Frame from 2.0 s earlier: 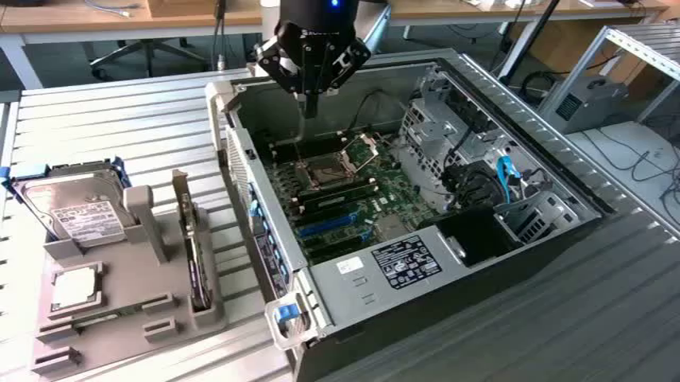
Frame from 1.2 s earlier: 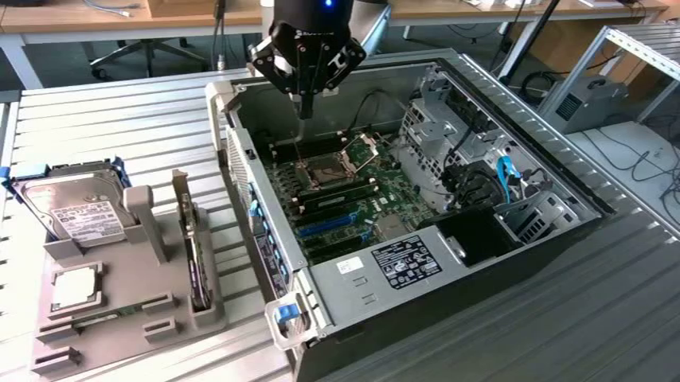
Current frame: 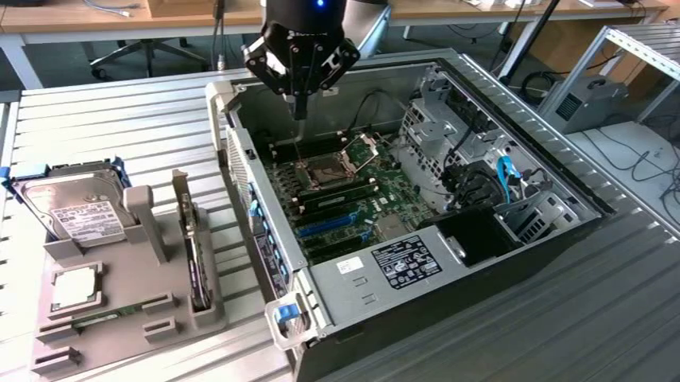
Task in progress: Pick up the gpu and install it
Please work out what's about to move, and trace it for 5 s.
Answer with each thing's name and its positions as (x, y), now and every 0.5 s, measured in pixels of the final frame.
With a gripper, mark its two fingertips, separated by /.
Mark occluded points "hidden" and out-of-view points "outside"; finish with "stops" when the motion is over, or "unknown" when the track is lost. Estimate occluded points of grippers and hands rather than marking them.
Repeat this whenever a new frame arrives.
gripper: (299, 114)/(299, 114) (297, 115)/(296, 115) (295, 115)/(294, 115) (291, 115)/(291, 116) (288, 116)/(288, 116) (285, 117)/(285, 117) (282, 117)/(281, 117) (280, 117)/(279, 117) (277, 118)/(276, 118) stops

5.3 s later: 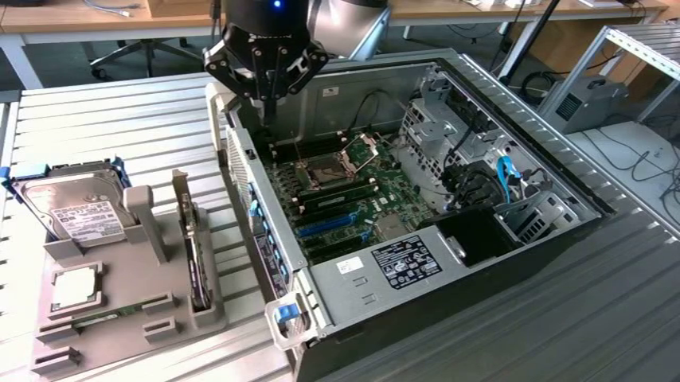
gripper: (270, 119)/(269, 119) (267, 120)/(266, 120) (264, 120)/(264, 120) (261, 121)/(261, 121) (258, 121)/(257, 121) (255, 122)/(255, 122) (253, 122)/(252, 122) (250, 123)/(249, 123) (247, 123)/(246, 123) (243, 124)/(243, 124) (239, 124)/(238, 124)

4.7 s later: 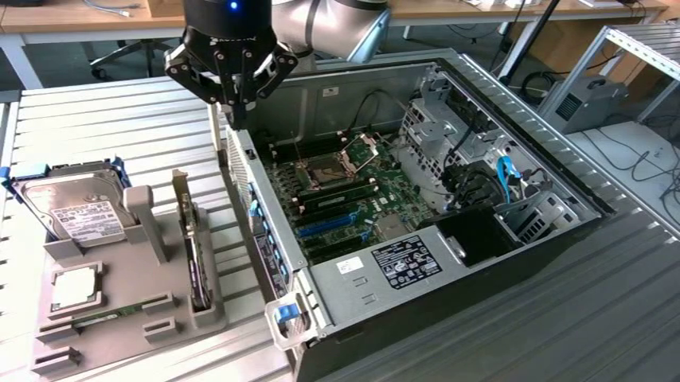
gripper: (241, 124)/(240, 124) (238, 125)/(237, 125) (234, 125)/(233, 125) (231, 126)/(230, 126) (228, 126)/(227, 126) (224, 127)/(223, 127) (220, 128)/(220, 128) (217, 128)/(216, 128) (213, 129)/(212, 129) (209, 129)/(209, 129) (206, 130)/(206, 130)

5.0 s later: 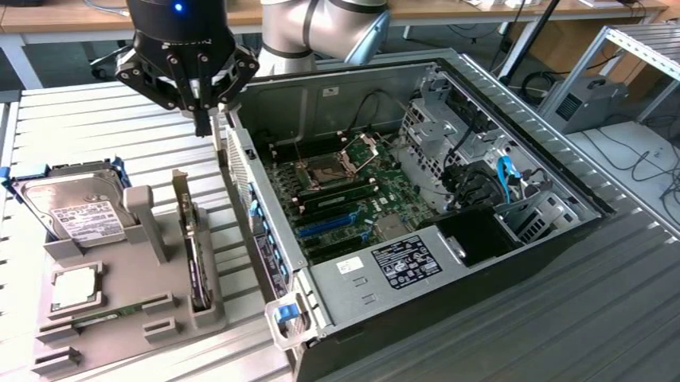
gripper: (206, 130)/(206, 130) (202, 131)/(201, 131) (198, 131)/(197, 131) (194, 132)/(194, 132) (191, 133)/(190, 133) (188, 133)/(187, 133) (182, 134)/(182, 134) (175, 135)/(174, 135) (172, 136)/(172, 136) stops

